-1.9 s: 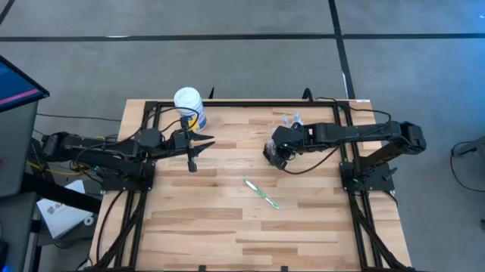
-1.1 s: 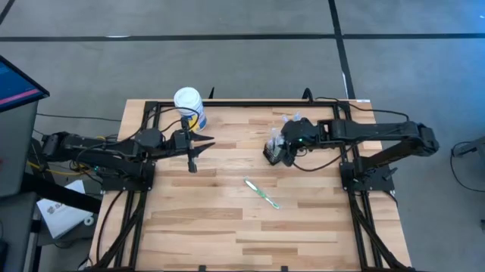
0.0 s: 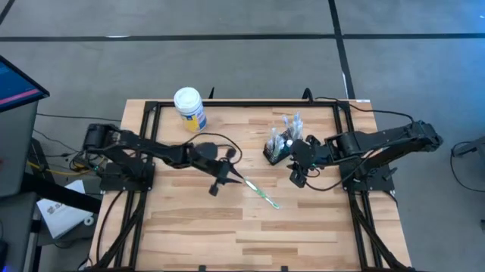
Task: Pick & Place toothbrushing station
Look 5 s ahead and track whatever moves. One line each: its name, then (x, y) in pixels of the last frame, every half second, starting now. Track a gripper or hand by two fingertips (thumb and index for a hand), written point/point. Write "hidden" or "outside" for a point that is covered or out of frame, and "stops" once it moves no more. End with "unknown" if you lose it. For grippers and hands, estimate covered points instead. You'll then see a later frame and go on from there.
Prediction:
green and white toothbrush: (261, 194) (261, 194) (261, 194) (262, 195) (263, 195) (263, 195) (263, 193) (264, 190) (262, 184) (260, 178) (257, 168)
robot's left gripper: (243, 180)/(241, 183) (251, 191)/(250, 194) (255, 189)/(251, 195) (255, 186)/(251, 192) (255, 184)/(251, 190) (254, 183)/(251, 189) (252, 185)/(251, 186) (252, 183)/(252, 184) (254, 185)/(254, 185) (249, 174)/(249, 175) (240, 163)/(240, 164)
robot's right gripper: (288, 166)/(290, 160) (285, 172)/(287, 166) (282, 175)/(284, 169) (275, 176)/(277, 170) (273, 175)/(275, 169) (273, 175)/(275, 169) (273, 175)/(275, 169) (273, 175)/(275, 169) (273, 175)/(275, 169) (272, 174)/(275, 168) (268, 174)/(270, 168)

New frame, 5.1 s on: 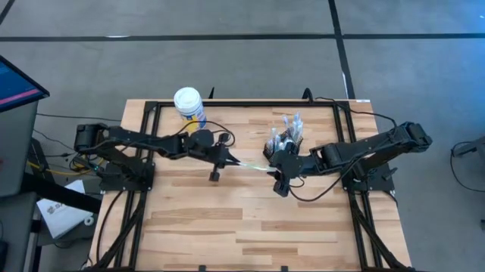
green and white toothbrush: (256, 167) (255, 150) (251, 146) (242, 141) (240, 141) (240, 141) (240, 141) (239, 143) (240, 143) (255, 145) (266, 152)
robot's left gripper: (239, 162)/(239, 162) (239, 151)/(239, 152) (238, 147)/(238, 147) (228, 144)/(228, 144) stops
robot's right gripper: (268, 174)/(270, 168) (267, 169)/(269, 163) (262, 165)/(265, 159) (253, 153)/(256, 147) (243, 146)/(246, 140) (241, 142)/(244, 136) (238, 145)/(241, 138) (239, 144)/(240, 143) (242, 144)/(242, 144) (256, 145)/(257, 145) (267, 149)/(267, 149)

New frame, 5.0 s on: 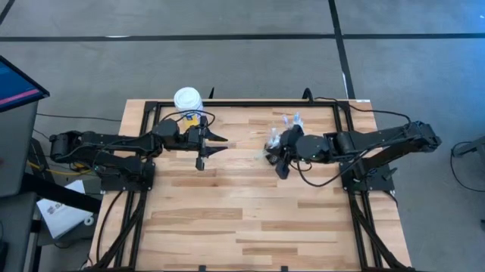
green and white toothbrush: (266, 152) (276, 153) (278, 150) (280, 147) (279, 148) stops
robot's right gripper: (267, 149)/(267, 149) (274, 151)/(274, 151) (277, 144)/(278, 143) (285, 138)/(285, 138) (283, 140)/(283, 140) (279, 143)/(279, 143) (274, 148)/(274, 147) (272, 150)/(272, 149) (271, 152)/(272, 150) (271, 154)/(273, 151) (272, 152)/(276, 146)

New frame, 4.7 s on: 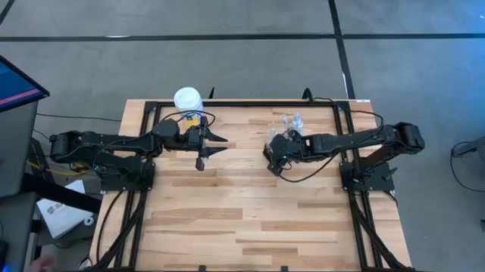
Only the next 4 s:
human hand on the left: (38, 262)/(50, 258) outside outside outside outside outside outside outside (1, 243)/(8, 246)
robot's left gripper: (228, 141)/(228, 147) (228, 141)/(228, 147) (228, 141)/(228, 147) (228, 141)/(228, 147) (228, 141)/(228, 147) (228, 141)/(228, 147) (228, 141)/(228, 147) (228, 141)/(228, 147) (215, 142)/(215, 147)
robot's right gripper: (271, 154)/(274, 149) (273, 151)/(278, 145) (277, 146)/(282, 139) (287, 150)/(290, 142) (291, 167)/(292, 159) (301, 164)/(299, 154) (306, 167)/(304, 159) (307, 170)/(305, 162) (305, 172)/(303, 164)

